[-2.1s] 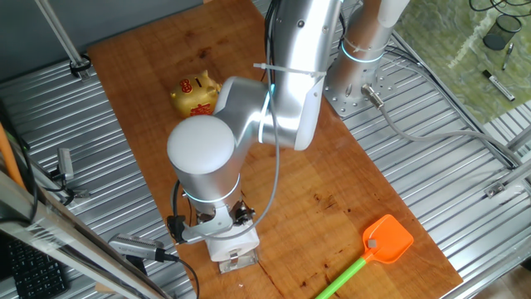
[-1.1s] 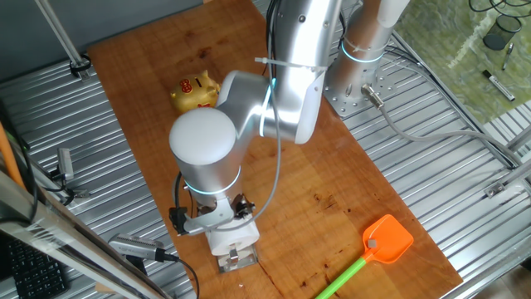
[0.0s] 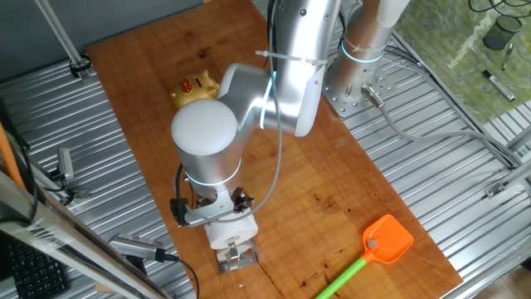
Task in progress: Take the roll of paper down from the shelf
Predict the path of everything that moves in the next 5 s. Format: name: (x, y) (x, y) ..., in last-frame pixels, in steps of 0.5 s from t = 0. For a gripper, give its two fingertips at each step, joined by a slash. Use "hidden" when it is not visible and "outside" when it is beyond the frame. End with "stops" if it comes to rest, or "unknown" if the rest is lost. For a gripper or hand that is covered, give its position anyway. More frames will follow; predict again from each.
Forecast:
white paper roll: (230, 227) (229, 223) (227, 219) (227, 215) (226, 210) (225, 206) (225, 202) (224, 199) (224, 197) (224, 193) (225, 188)
gripper: (242, 210)/(211, 222) (241, 208)/(210, 219) (240, 205)/(209, 215) (240, 201)/(209, 212) (239, 197)/(208, 208) (238, 191)/(207, 202) (237, 188)/(207, 199) (237, 185)/(207, 195) (237, 184)/(206, 193) (237, 180)/(207, 189) (238, 175)/(208, 184)

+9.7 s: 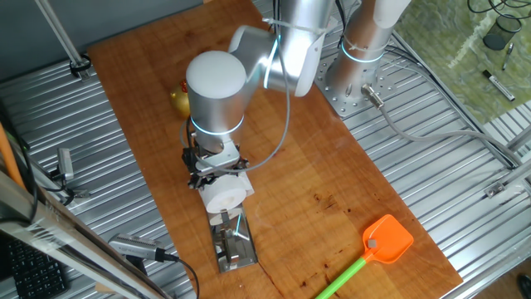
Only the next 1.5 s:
gripper: (237, 175)/(203, 189) (239, 173)/(204, 186) (244, 174)/(207, 179) (246, 179)/(216, 171)

